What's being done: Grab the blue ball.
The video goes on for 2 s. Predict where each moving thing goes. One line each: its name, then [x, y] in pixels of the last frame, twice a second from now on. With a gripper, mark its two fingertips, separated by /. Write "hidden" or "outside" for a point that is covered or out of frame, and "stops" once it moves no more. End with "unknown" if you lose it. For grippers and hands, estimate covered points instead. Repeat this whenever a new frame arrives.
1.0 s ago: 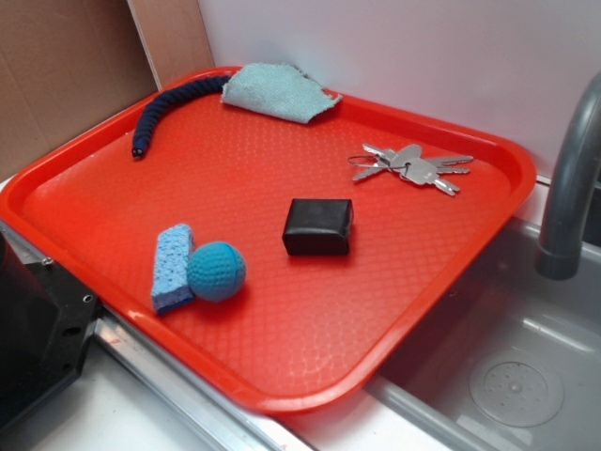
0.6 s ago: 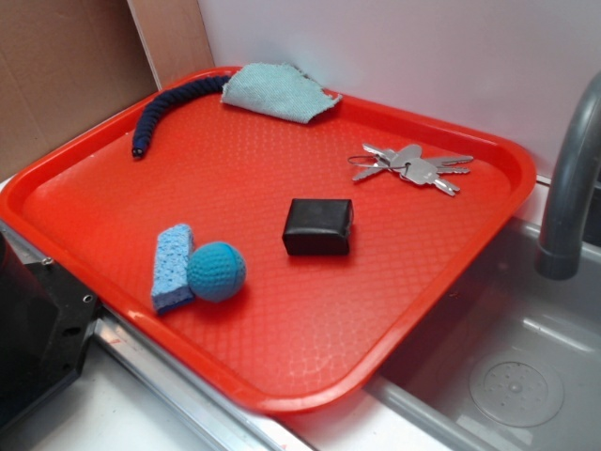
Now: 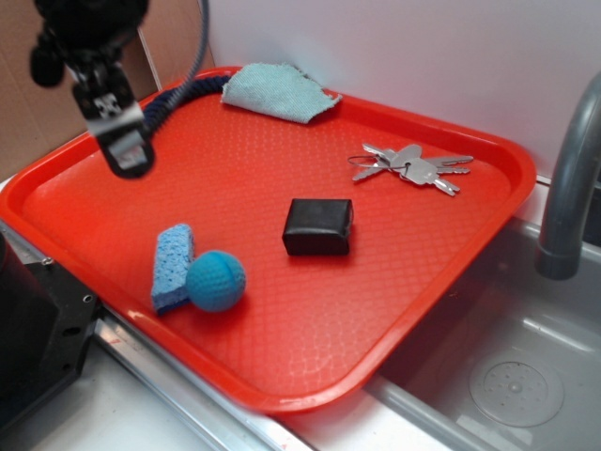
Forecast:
blue dimpled ball: [216, 281] [221, 287] [226, 291] [227, 289] [227, 286]
robot's right gripper: [133, 117]/[151, 158] [232, 178]/[233, 230] [214, 207]/[200, 264] [223, 253]/[209, 319] [248, 288]/[239, 346]

